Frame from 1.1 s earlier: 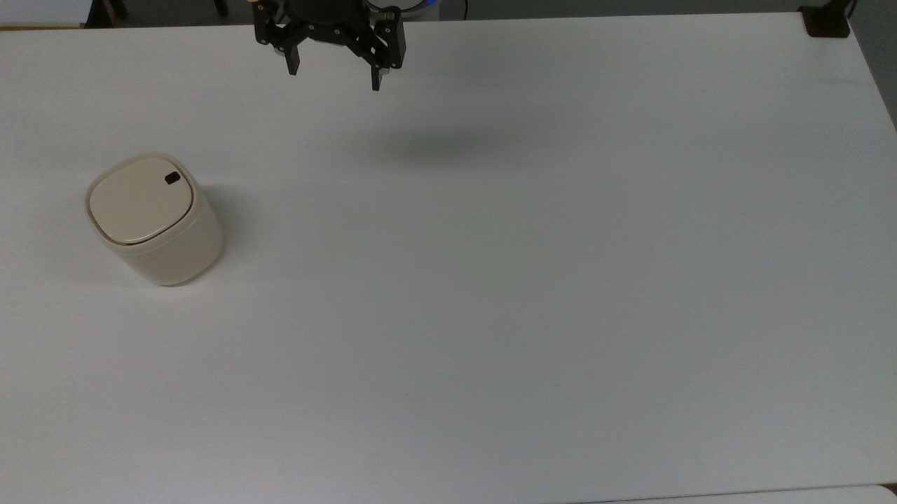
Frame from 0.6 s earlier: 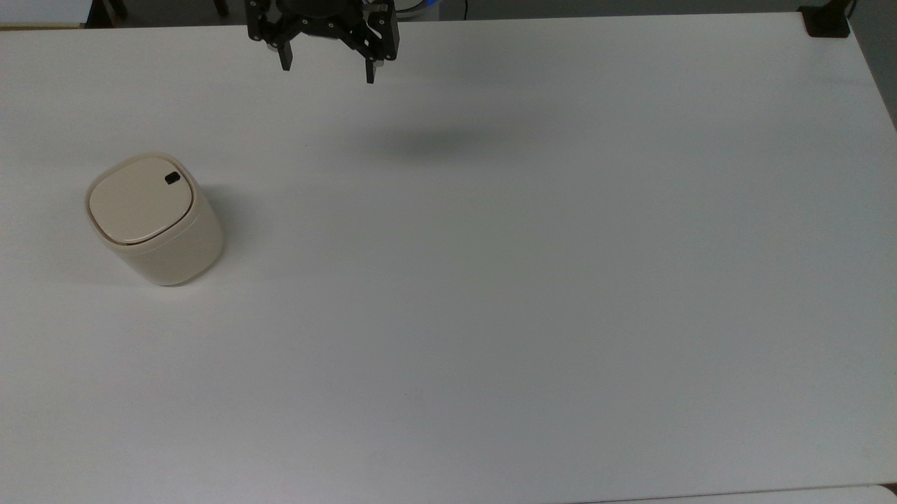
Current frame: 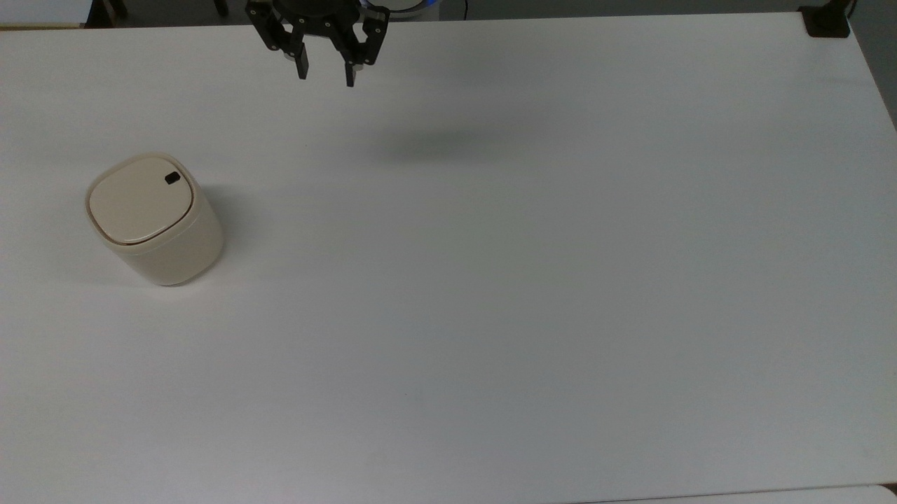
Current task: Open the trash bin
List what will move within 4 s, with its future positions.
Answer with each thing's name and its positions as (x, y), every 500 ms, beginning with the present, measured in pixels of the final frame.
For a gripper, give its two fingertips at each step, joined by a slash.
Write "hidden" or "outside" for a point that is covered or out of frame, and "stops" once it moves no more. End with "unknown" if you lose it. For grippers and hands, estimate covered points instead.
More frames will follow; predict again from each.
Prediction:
cream trash bin lid: (140, 200) (140, 200) (140, 200) (140, 200) (140, 201) (140, 202) (114, 200) (87, 199) (90, 199)
gripper: (304, 74)/(351, 81) (273, 81)/(274, 82) (166, 120)/(167, 121) (166, 165)/(167, 165) (169, 183)/(170, 183) (173, 190)/(174, 190) (165, 186)/(165, 186) (213, 97)/(227, 102) (270, 51)/(343, 64)

